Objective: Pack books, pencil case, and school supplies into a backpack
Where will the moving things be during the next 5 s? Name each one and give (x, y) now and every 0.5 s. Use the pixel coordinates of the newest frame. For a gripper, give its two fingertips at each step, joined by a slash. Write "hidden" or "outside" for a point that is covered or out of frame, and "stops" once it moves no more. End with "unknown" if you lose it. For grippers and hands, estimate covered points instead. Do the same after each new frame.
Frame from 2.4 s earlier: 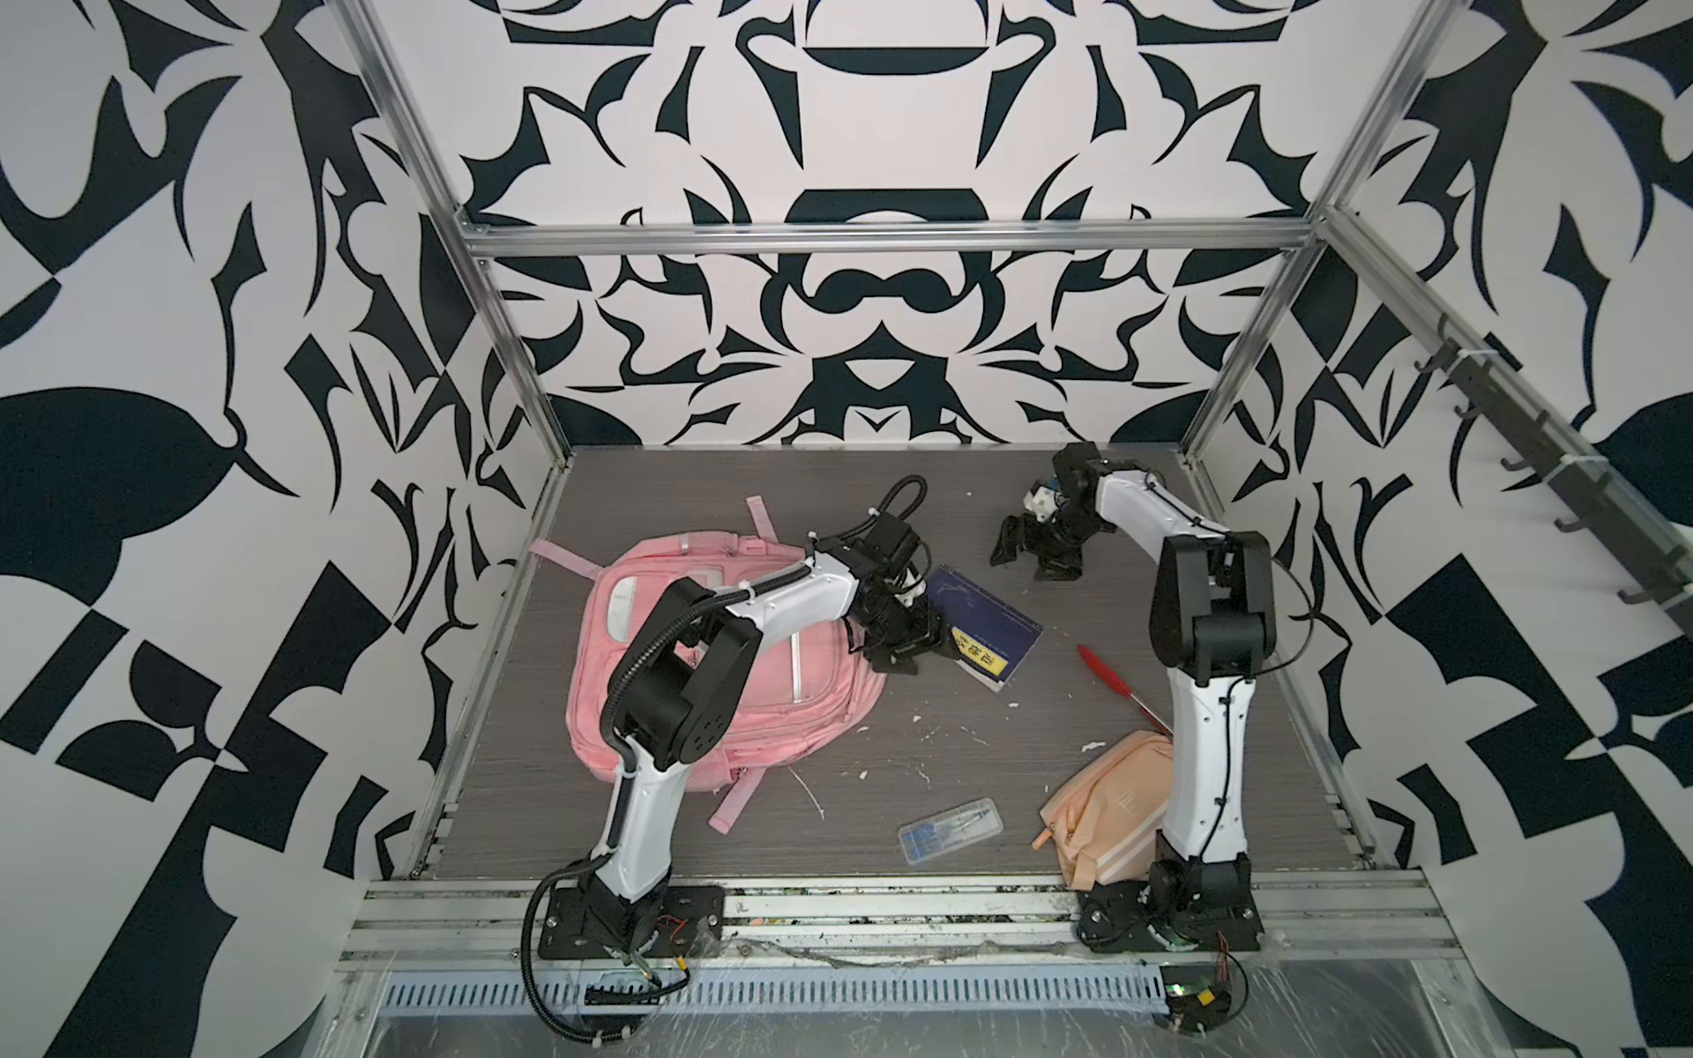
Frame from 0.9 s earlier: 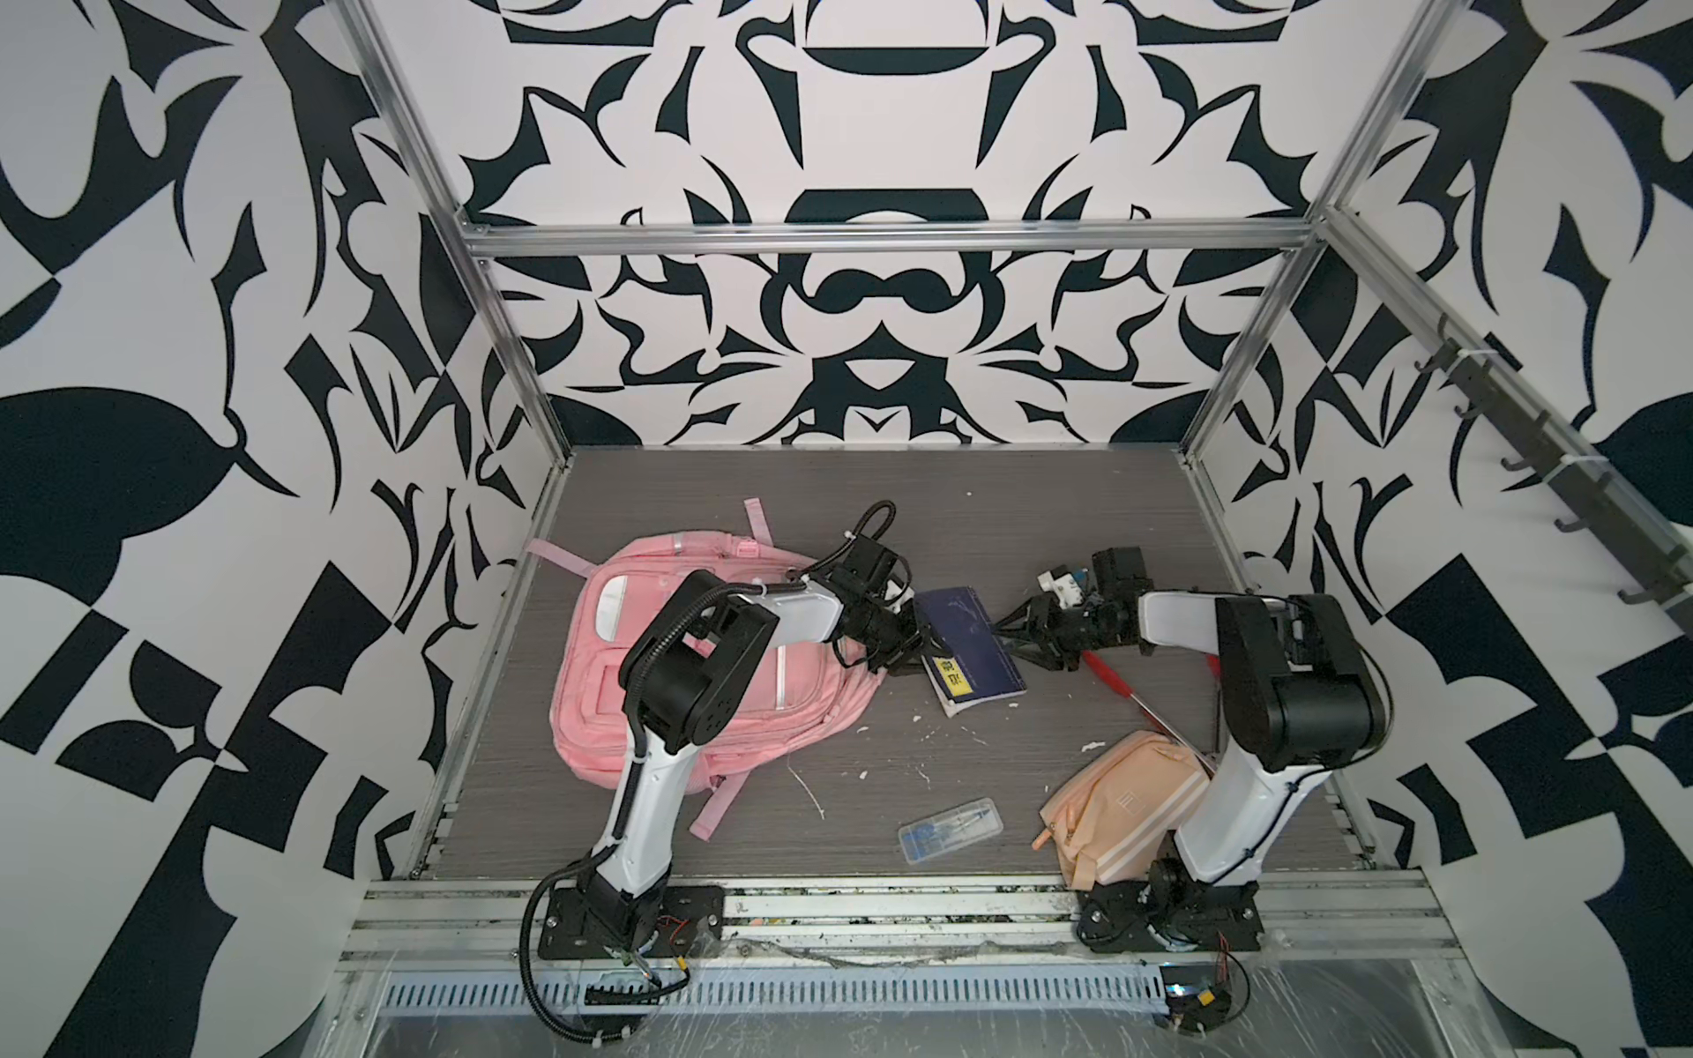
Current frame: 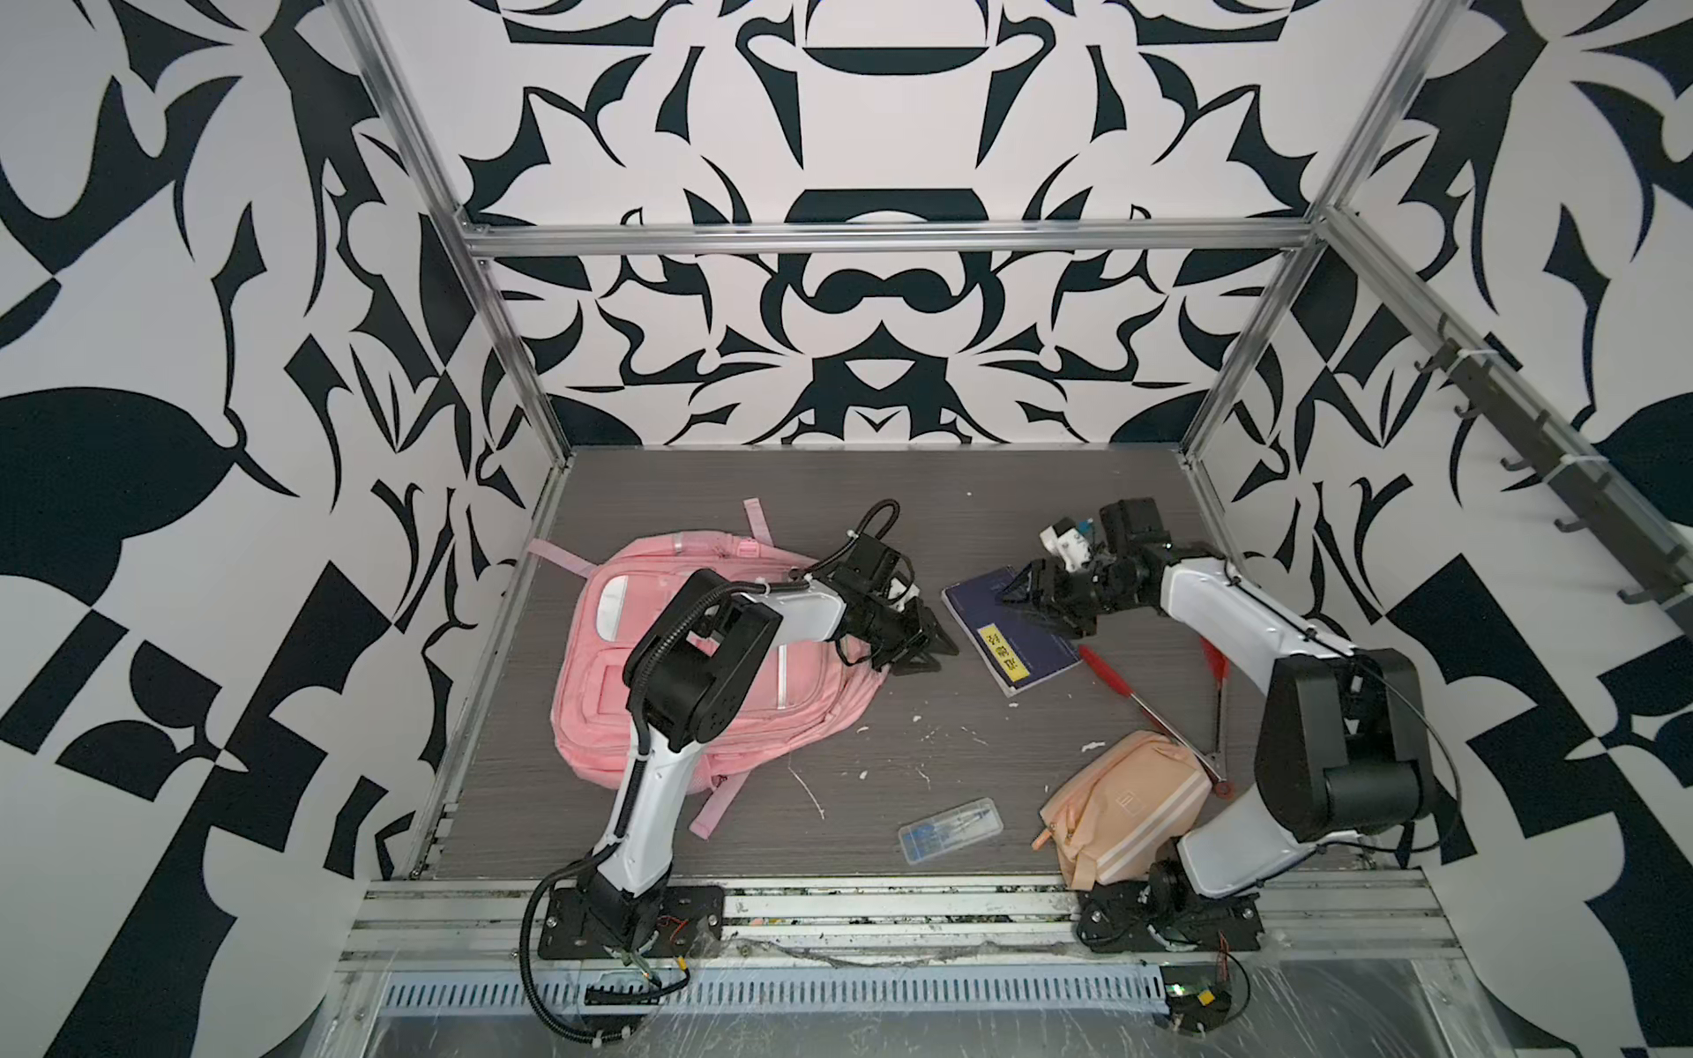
dark blue book with yellow label: (1011, 630) (1012, 630) (1016, 630) (1009, 633) (998, 635) (987, 635) (972, 581) (974, 532) (980, 514) (985, 542) (999, 587)
robot's left gripper: (937, 668)/(955, 654) (950, 669)/(983, 649) (966, 658)/(995, 637) (968, 660)/(990, 642) (967, 657)/(982, 643) (973, 643)/(977, 639) (958, 601)/(961, 596) (961, 527)/(964, 522) (975, 529)/(977, 524) (921, 584)/(952, 535) (850, 613)/(911, 588)
robot's right gripper: (999, 601)/(1021, 619) (1031, 624)/(1082, 641) (1027, 621)/(1076, 635) (1007, 639)/(1052, 644) (993, 639)/(1032, 651) (990, 638)/(1027, 651) (1024, 609)/(1043, 639) (1017, 541)/(1027, 580) (993, 520)/(993, 542) (999, 539)/(1010, 555) (1011, 580)/(1029, 595)

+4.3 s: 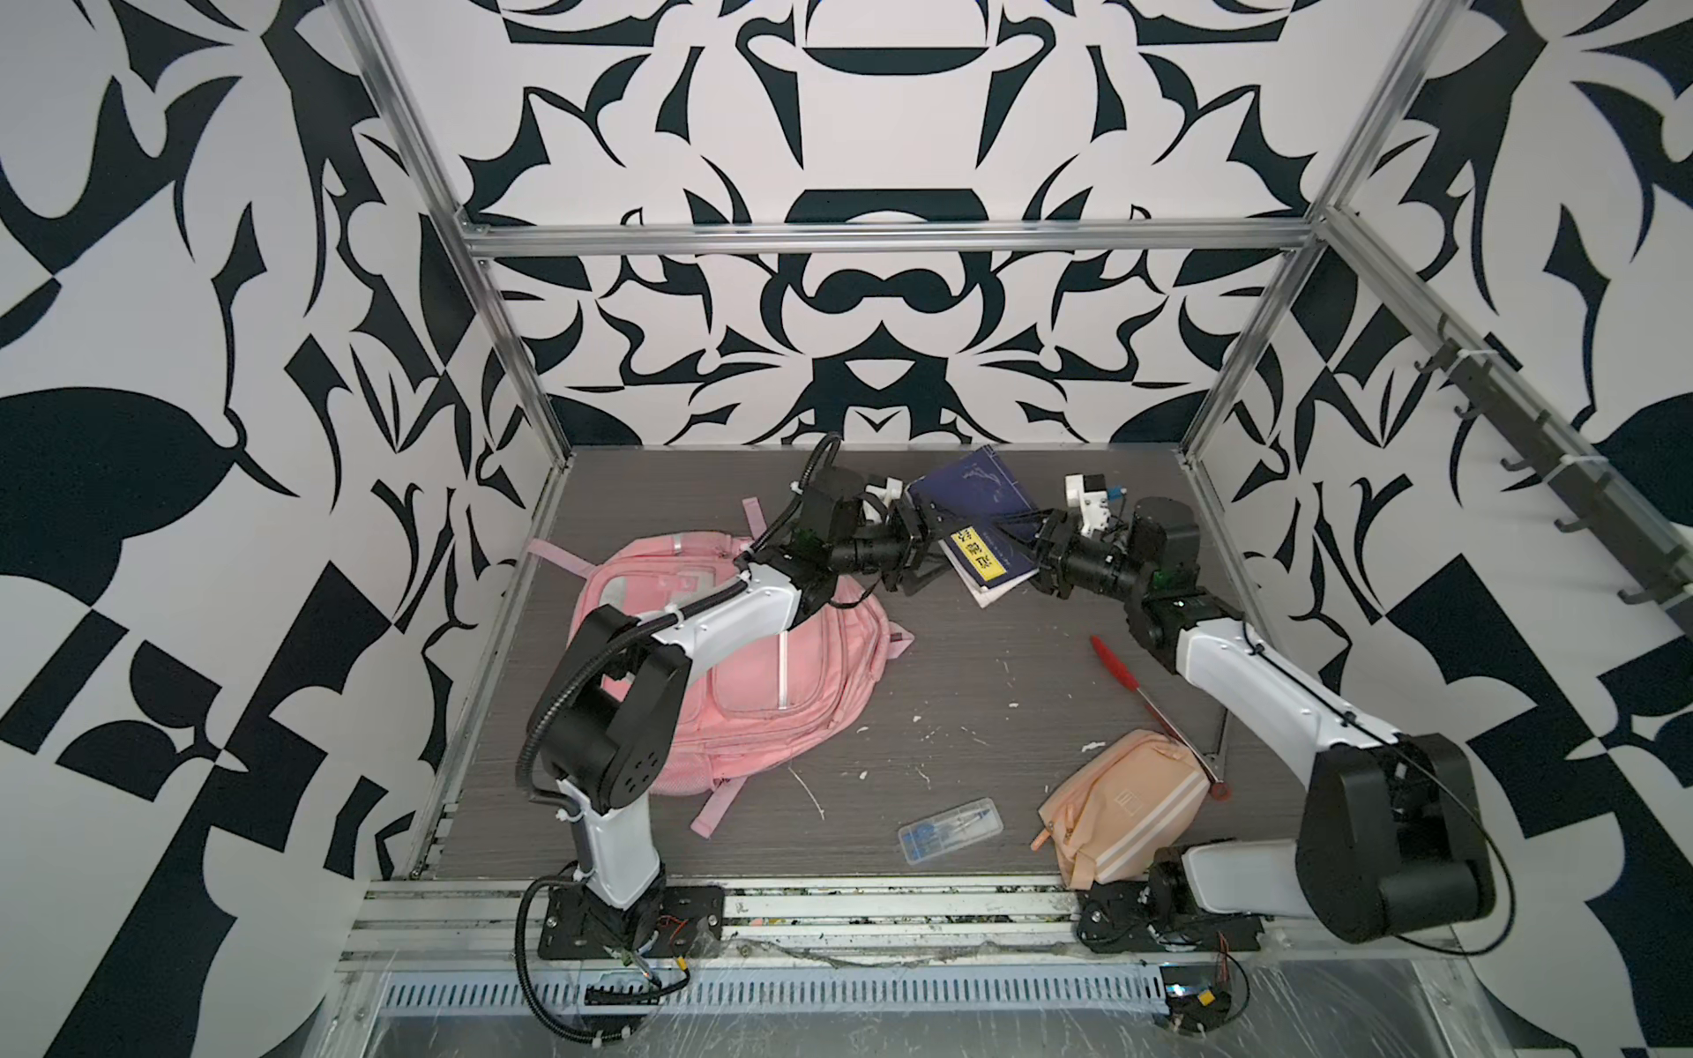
dark blue book with yellow label: (979, 524) (993, 569) (1000, 621) (975, 636) (953, 606) (938, 577) (928, 553) (959, 549) (1009, 564) (1005, 600) (966, 596)
robot's left gripper: (955, 559)/(975, 519) (882, 597)/(926, 557) (855, 649)/(917, 633) (857, 582)/(890, 555) (898, 580)/(920, 554) (910, 569)/(910, 568) (892, 539)/(892, 537) (876, 549)/(885, 528) (849, 605)/(903, 604) (856, 636)/(857, 636) (857, 603)/(859, 603)
robot's right gripper: (994, 527)/(1000, 545) (1005, 562)/(1019, 578) (1008, 624)/(1029, 636) (991, 632)/(1004, 638) (969, 614)/(975, 619) (963, 588)/(969, 595) (968, 563)/(976, 577) (987, 562)/(987, 564) (1047, 571)/(1050, 573) (1048, 610)/(1050, 611) (1034, 600)/(1036, 602)

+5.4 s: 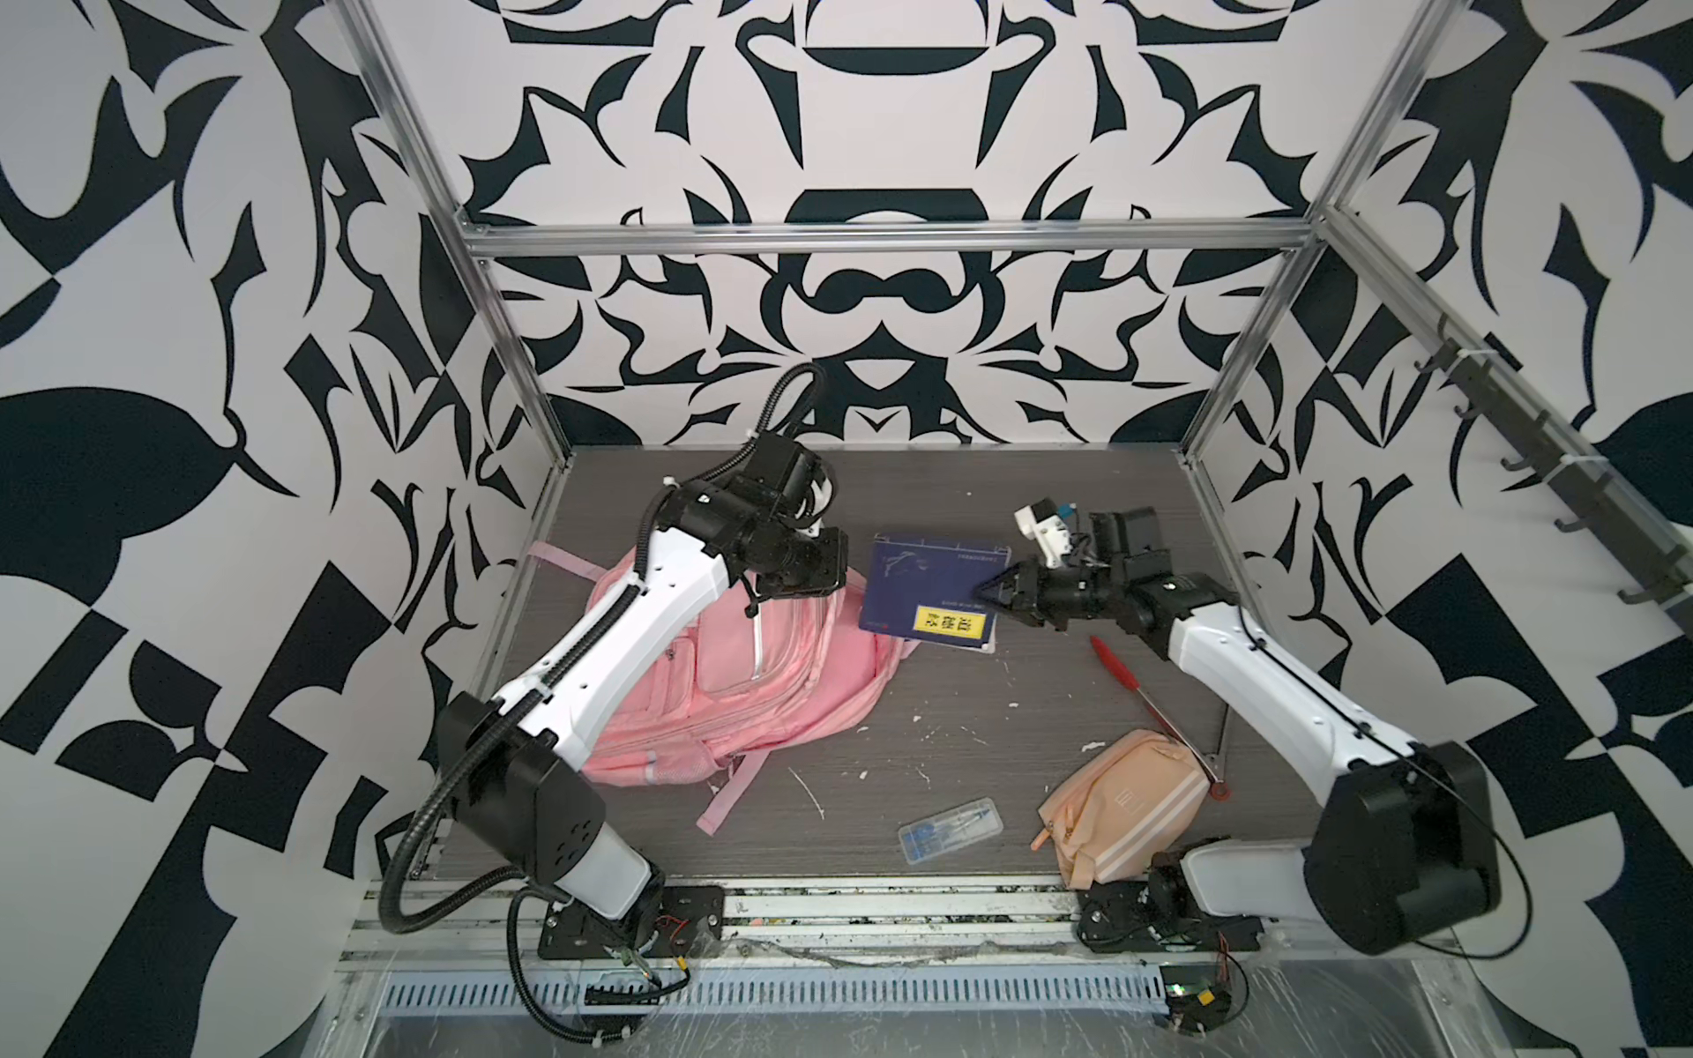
pink backpack: (725, 661) (748, 666) (767, 670) (766, 671) (762, 668) (762, 659) (762, 654) (773, 635) (803, 607) (832, 583) (836, 579)
robot's left gripper: (842, 582)/(844, 582) (847, 569)/(849, 569) (856, 592)/(858, 591) (863, 606)/(865, 606) (877, 596)/(895, 590) (754, 734)/(815, 702) (732, 810)/(783, 752) (738, 737)/(738, 736) (770, 672)/(771, 671) (841, 625)/(842, 624) (850, 627)/(851, 626)
robot's right gripper: (974, 594)/(976, 595) (850, 604)/(852, 605) (807, 621)/(816, 626) (852, 615)/(889, 622) (910, 640)/(953, 627) (856, 758)/(886, 716) (841, 738)/(873, 706) (857, 721)/(893, 690) (872, 721)/(904, 693) (880, 681)/(919, 662) (896, 648)/(933, 639)

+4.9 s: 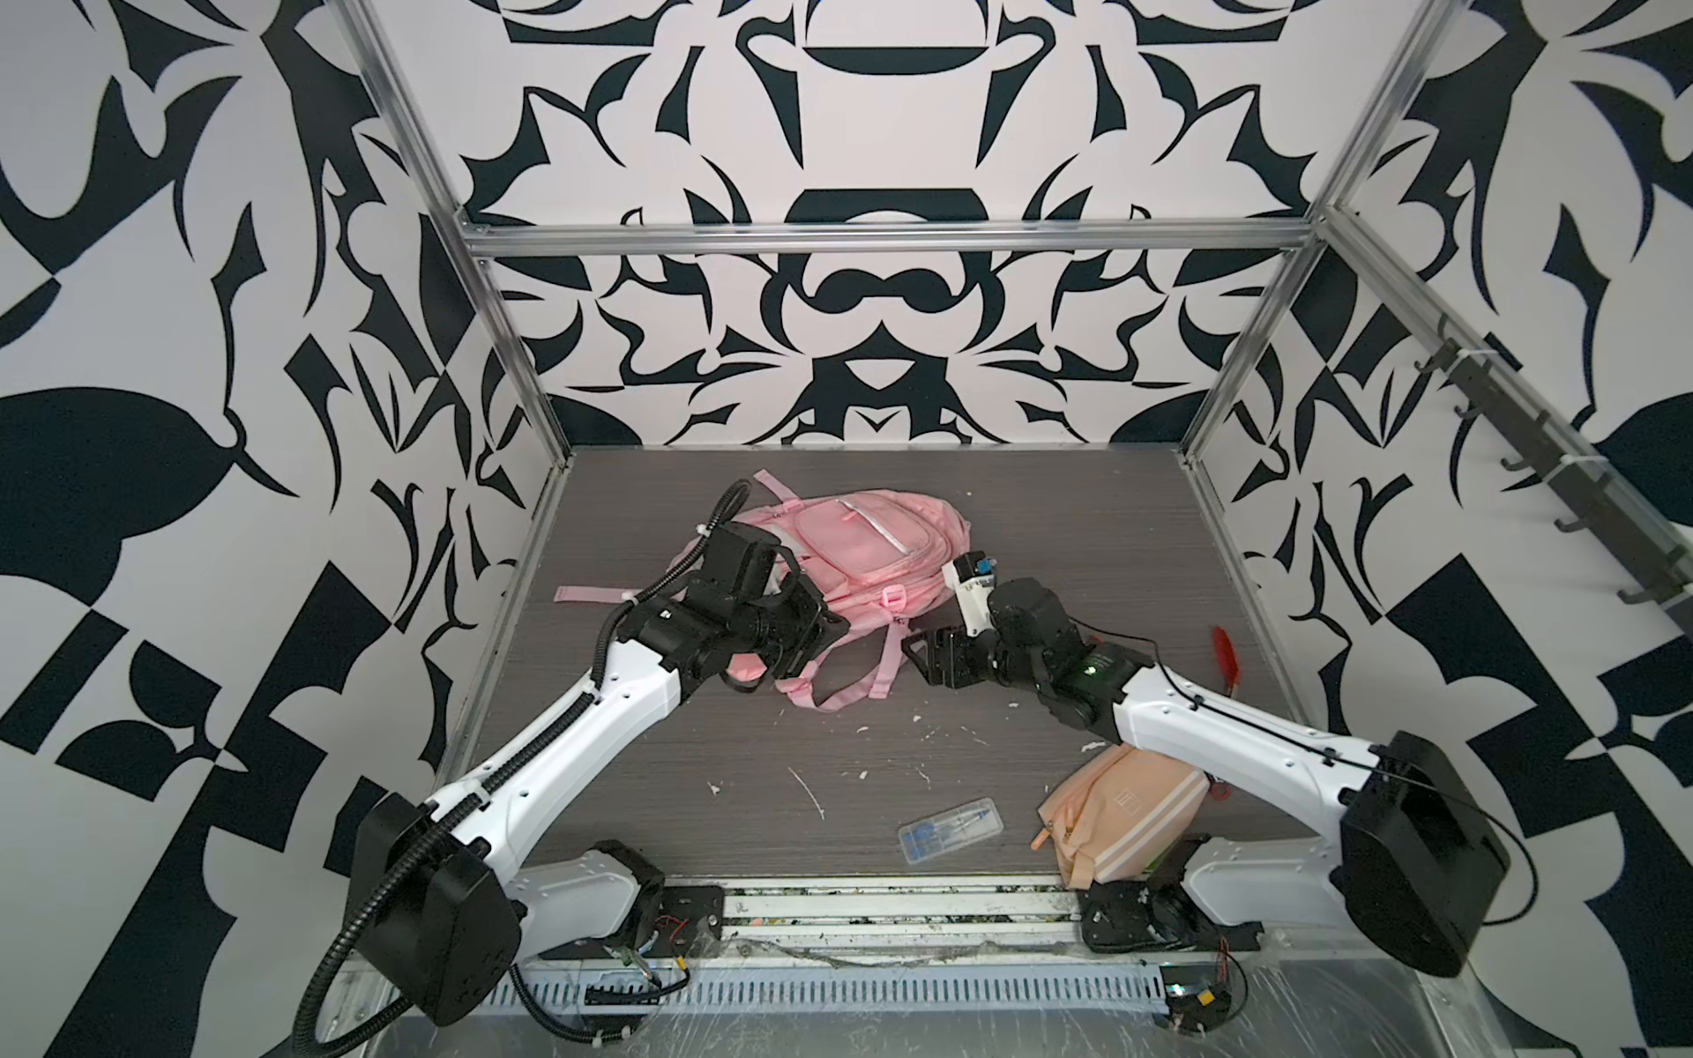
pink backpack: (836, 579) (836, 579) (836, 579) (836, 580) (835, 583) (832, 588) (812, 601) (790, 606) stops
robot's left gripper: (849, 627)/(849, 626) (856, 626)/(857, 625) (858, 623)/(858, 622) (858, 623)/(859, 622) (827, 620)/(827, 619) (720, 660)/(720, 658) (785, 681)/(834, 639) (809, 767)/(849, 716) (812, 732)/(835, 682) (808, 704)/(810, 700) (764, 695)/(766, 691)
robot's right gripper: (902, 646)/(939, 637) (891, 645)/(910, 639) (885, 635)/(897, 630) (893, 628)/(894, 628) (947, 614)/(949, 613) (988, 629)/(989, 628) (948, 679)/(949, 678) (867, 719)/(869, 718) (856, 728)/(858, 727) (863, 714)/(864, 713) (926, 664)/(928, 663)

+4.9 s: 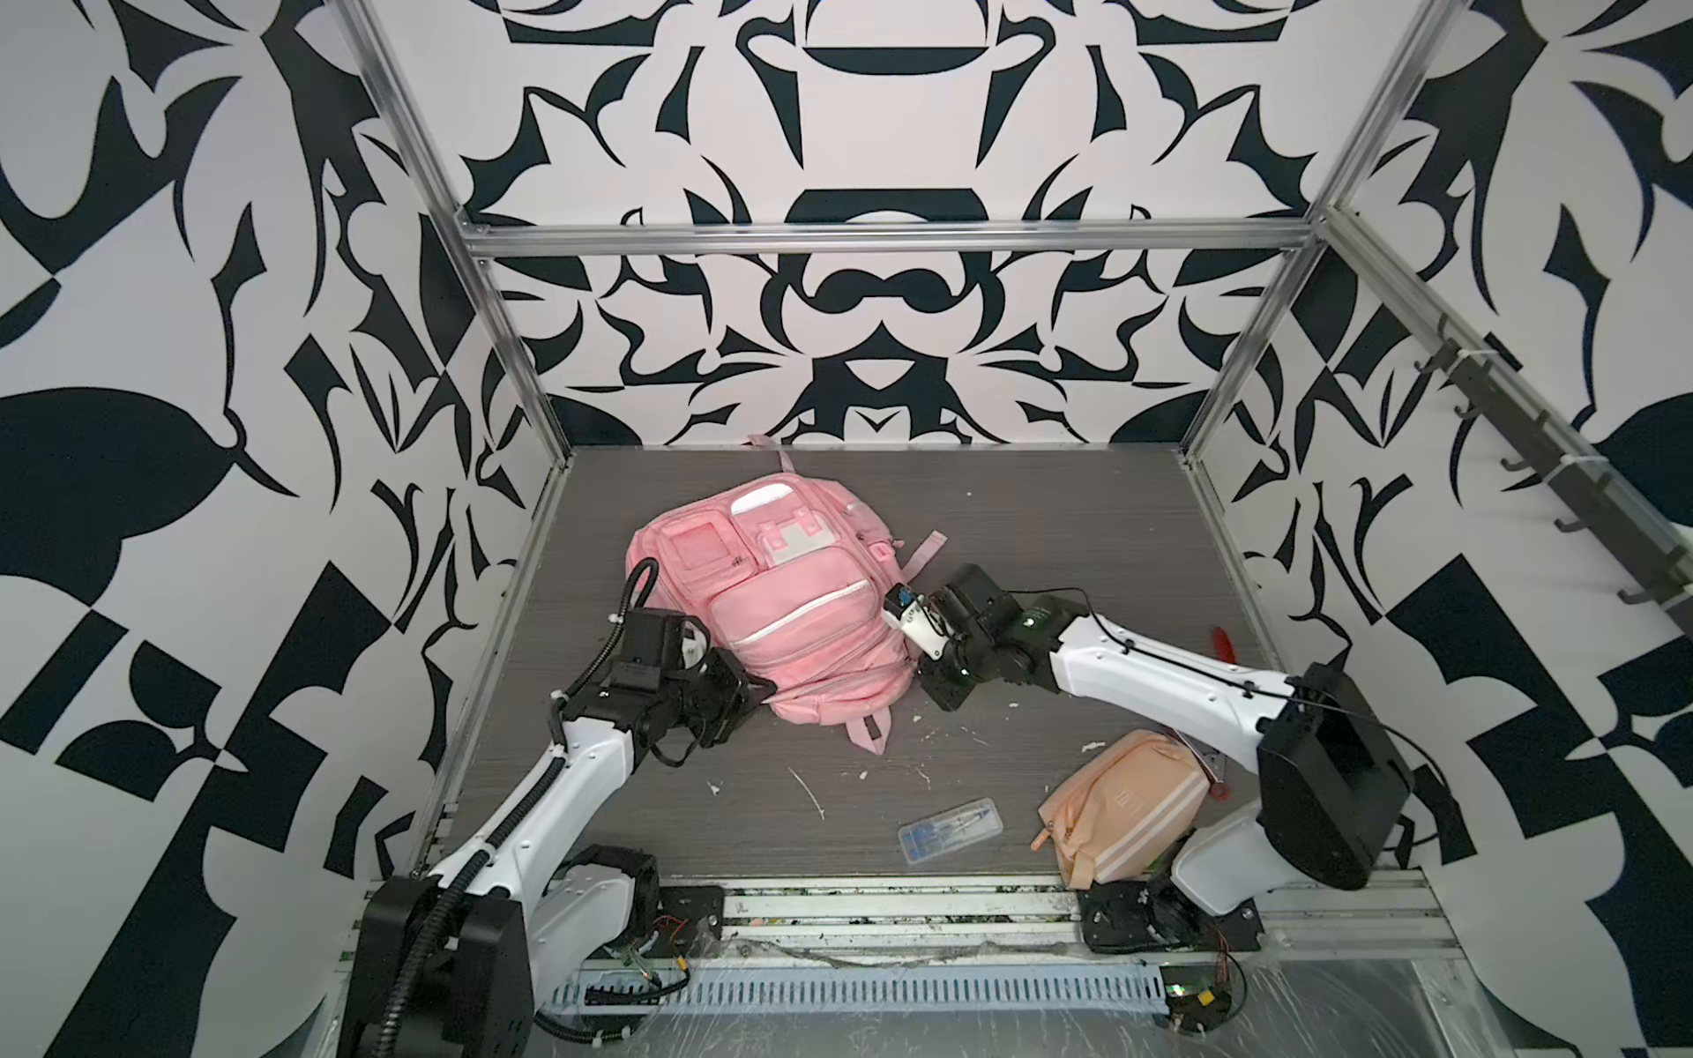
pink backpack: (778, 598) (786, 608) (792, 611) (795, 621) (799, 630) stops
robot's left gripper: (768, 693)/(770, 688) (758, 713)/(762, 710) (769, 719)/(773, 716) (766, 735)/(769, 732) (770, 738)/(774, 735) (771, 747)/(775, 744) stops
robot's right gripper: (919, 672)/(921, 671) (939, 615)/(941, 614) (929, 584)/(930, 583) (910, 571)/(955, 533) (893, 593)/(913, 551) (893, 583)/(901, 561) (888, 589)/(901, 556) (909, 541)/(923, 525) (892, 577)/(901, 566) (890, 588)/(899, 579) (889, 589)/(891, 587)

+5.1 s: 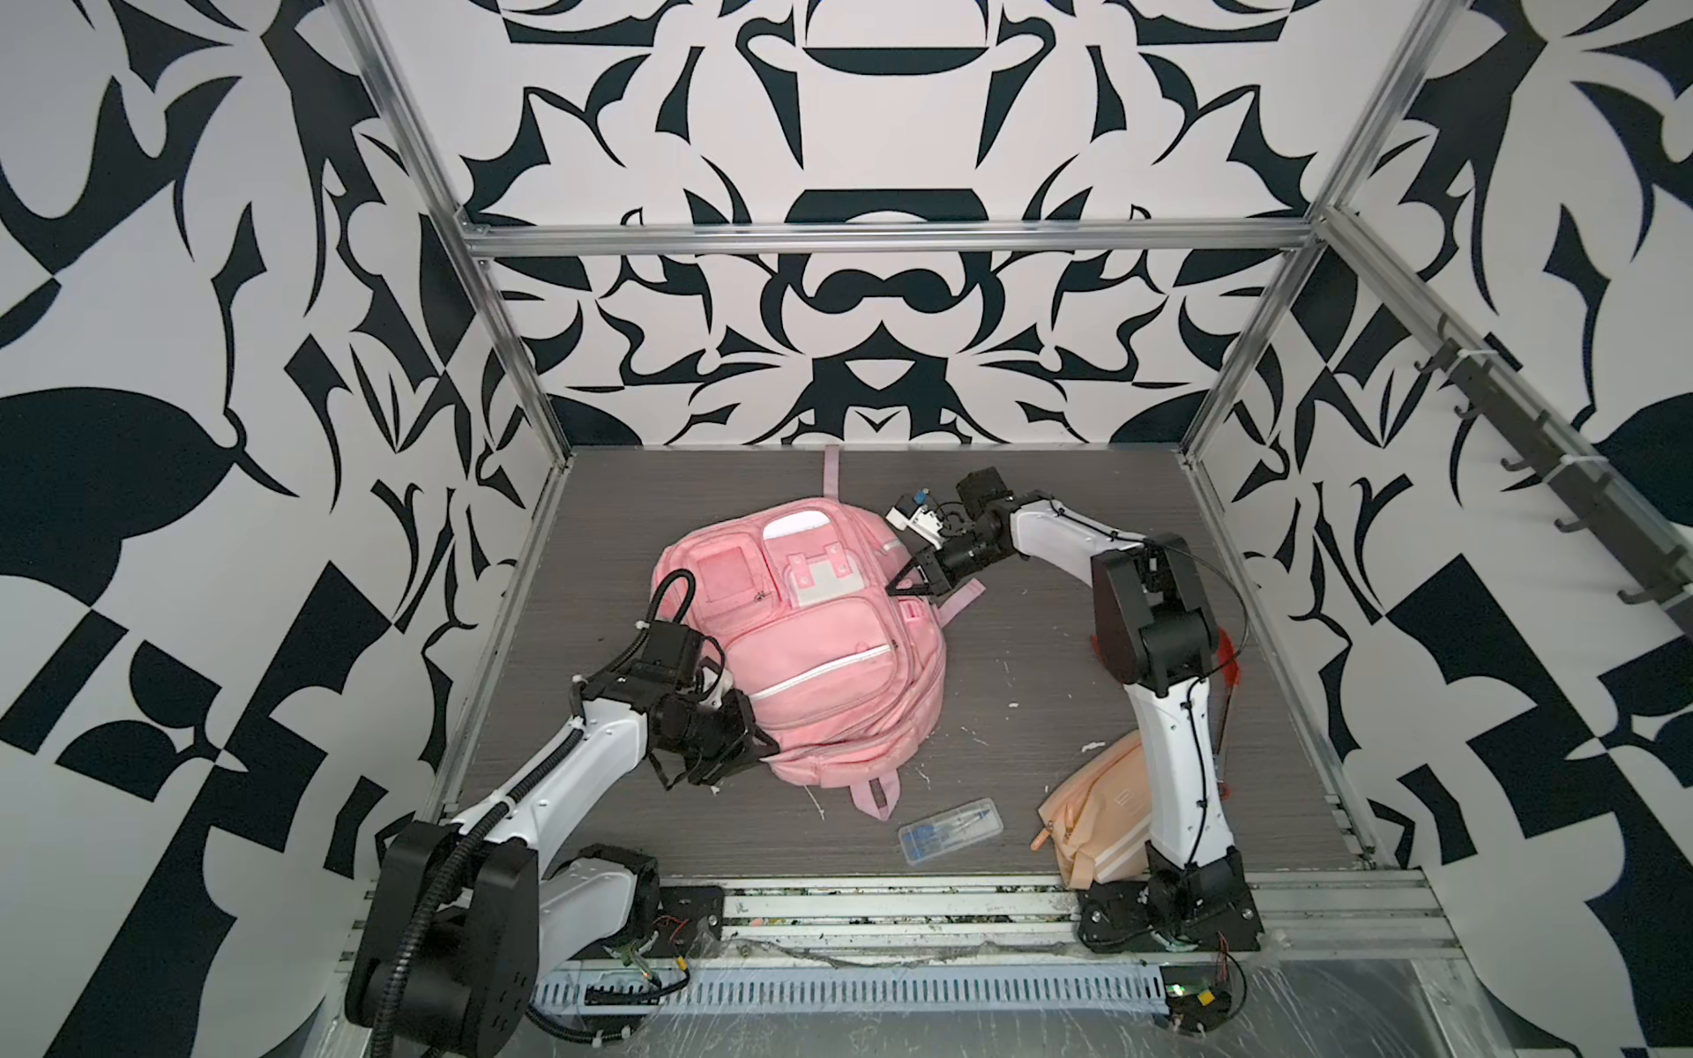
pink backpack: (804, 640) (807, 639) (810, 638) (815, 635) (828, 624) (841, 613) (855, 610) (864, 615) (862, 605) (854, 586) (854, 581)
robot's left gripper: (773, 757)/(777, 753) (775, 756)/(778, 753) (777, 755)/(780, 751) (779, 748)/(783, 745) (805, 721)/(808, 718) (817, 707)/(820, 704) (845, 721)/(847, 718) (849, 731)/(850, 728) (878, 708)/(902, 666) (767, 617)/(821, 585) (708, 499)/(760, 479)
robot's right gripper: (889, 589)/(891, 588) (895, 589)/(898, 586) (907, 581)/(911, 578) (910, 583)/(911, 582) (953, 596)/(953, 595) (948, 646)/(949, 644) (956, 654)/(958, 653) (974, 672)/(975, 671) (974, 614)/(975, 613) (957, 600)/(958, 599) (957, 596)/(959, 595)

